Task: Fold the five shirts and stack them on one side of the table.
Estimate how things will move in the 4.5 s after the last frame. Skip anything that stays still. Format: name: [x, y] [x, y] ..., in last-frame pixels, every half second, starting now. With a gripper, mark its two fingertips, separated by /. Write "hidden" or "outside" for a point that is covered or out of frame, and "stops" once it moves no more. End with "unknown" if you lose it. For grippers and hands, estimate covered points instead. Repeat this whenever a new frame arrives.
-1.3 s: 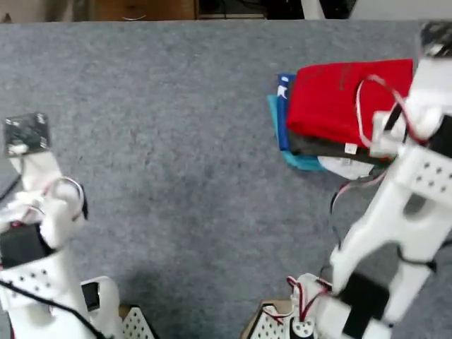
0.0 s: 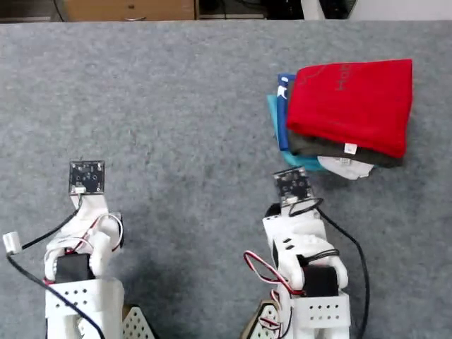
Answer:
left gripper: [115, 232]/[105, 232] [118, 243]/[108, 242] [119, 248]/[109, 246] stops

